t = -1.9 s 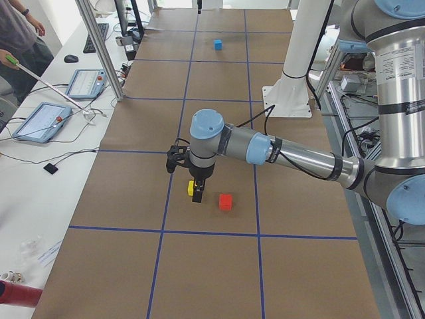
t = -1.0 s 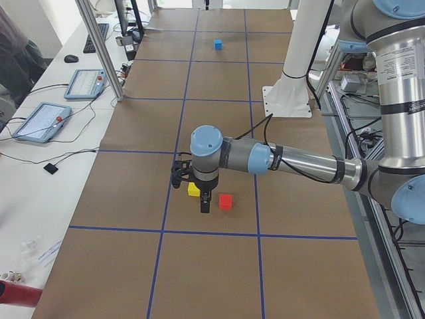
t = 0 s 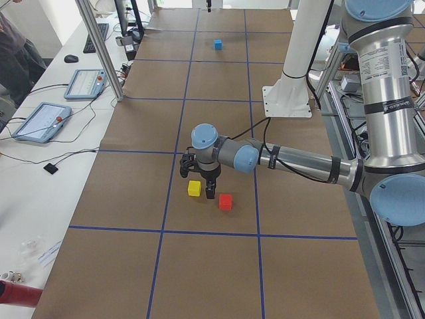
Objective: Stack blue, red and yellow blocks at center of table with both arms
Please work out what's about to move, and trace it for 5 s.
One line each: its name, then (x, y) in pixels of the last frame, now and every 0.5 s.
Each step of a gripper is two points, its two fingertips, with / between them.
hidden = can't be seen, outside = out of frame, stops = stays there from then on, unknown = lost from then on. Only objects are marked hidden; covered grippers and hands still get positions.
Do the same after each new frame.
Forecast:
blue block: (218, 45) (218, 45) (218, 45) (217, 45) (217, 46) (214, 52) (207, 69) (203, 84) (203, 92) (205, 94) (206, 96)
robot's right gripper: (210, 15)/(209, 11) (211, 27)/(210, 22) (216, 41)/(215, 36) (220, 48)/(218, 42) (220, 50)/(218, 45) (214, 52)/(213, 49) (206, 70)/(207, 66) (201, 90)/(204, 86) (204, 98)/(206, 93) (206, 100)/(207, 95) (206, 100)/(207, 95)

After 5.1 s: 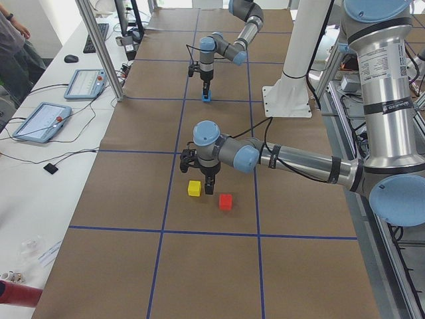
red block: (225, 202) (225, 202) (225, 202) (225, 202) (225, 201) (224, 196) (224, 192) (213, 156) (202, 118) (193, 88) (198, 88)
robot's left gripper: (210, 192)/(213, 173) (210, 192)/(213, 173) (210, 194)/(213, 175) (215, 205)/(216, 187) (219, 211)/(221, 193) (223, 210)/(225, 192) (222, 196)/(223, 186) (203, 147)/(205, 138) (196, 103)/(199, 96) (191, 92)/(194, 87) (194, 93)/(197, 88)
robot's right gripper: (206, 100)/(207, 95) (206, 101)/(208, 93) (202, 95)/(205, 88) (203, 82)/(206, 75) (205, 80)/(207, 73) (205, 80)/(208, 73) (205, 77)/(208, 70) (203, 72)/(205, 65) (200, 66)/(203, 59) (200, 55)/(202, 48) (201, 41)/(202, 35)

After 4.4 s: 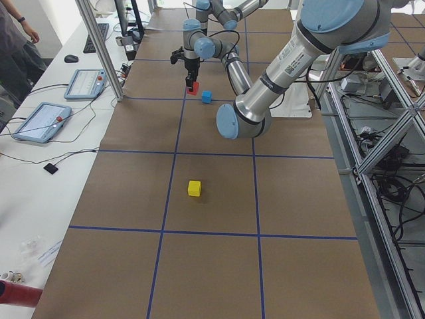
red block: (193, 88) (197, 88) (202, 87) (204, 87) stops
robot's left gripper: (191, 92)/(194, 87) (193, 94)/(196, 89) (200, 92)/(202, 86) (205, 92)/(207, 87) (206, 93)/(207, 87) (204, 93)/(206, 88) (205, 93)/(207, 88) (205, 93)/(207, 88) (205, 93)/(207, 88) (205, 94)/(207, 86) (204, 90)/(207, 81)
robot's right gripper: (200, 58)/(202, 51) (201, 43)/(202, 36) stops

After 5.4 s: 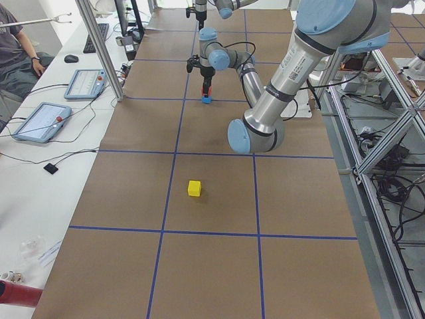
yellow block: (194, 188) (194, 188) (194, 188) (194, 188) (194, 188) (195, 183) (199, 140) (203, 97) (205, 79) stops
robot's left gripper: (206, 98)/(209, 87) (203, 137)/(208, 124) (197, 186)/(203, 170) (194, 197)/(199, 181) (190, 198)/(194, 182) (192, 188)/(194, 178) (191, 133)/(191, 124) (204, 92)/(205, 85) (200, 81)/(201, 75) (200, 84)/(201, 78) (202, 85)/(203, 79)
robot's right gripper: (202, 41)/(203, 34) (202, 41)/(203, 34) (202, 41)/(202, 34) (202, 41)/(202, 34) (202, 41)/(202, 34) (202, 41)/(202, 34) (202, 40)/(202, 34) (205, 32)/(204, 26) (206, 26)/(206, 21) stops

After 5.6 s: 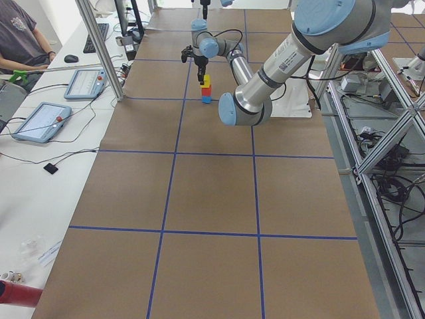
robot's left gripper: (202, 85)/(204, 80) (202, 87)/(204, 81) (202, 87)/(204, 81) (202, 87)/(204, 81) (202, 86)/(204, 80) (202, 86)/(203, 81) (201, 86)/(203, 76) (204, 85)/(207, 74) (195, 124)/(201, 111) (176, 177)/(183, 158) (178, 195)/(186, 175)
robot's right gripper: (206, 27)/(206, 21) (206, 27)/(206, 21) (206, 27)/(206, 21) (206, 27)/(206, 21) (206, 27)/(206, 21) (206, 27)/(206, 21) (206, 27)/(206, 21) (205, 26)/(205, 21) (201, 18)/(201, 13) (203, 13)/(203, 9) (204, 12)/(205, 8)

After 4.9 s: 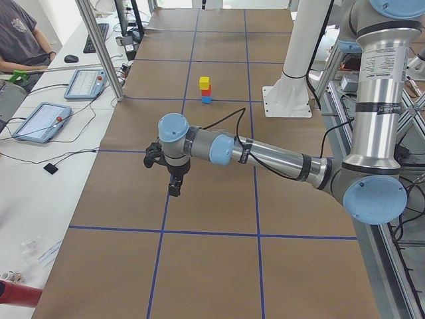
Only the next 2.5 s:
robot's left gripper: (177, 194)/(185, 174) (183, 209)/(189, 188) (184, 213)/(192, 193) (187, 209)/(193, 188) stops

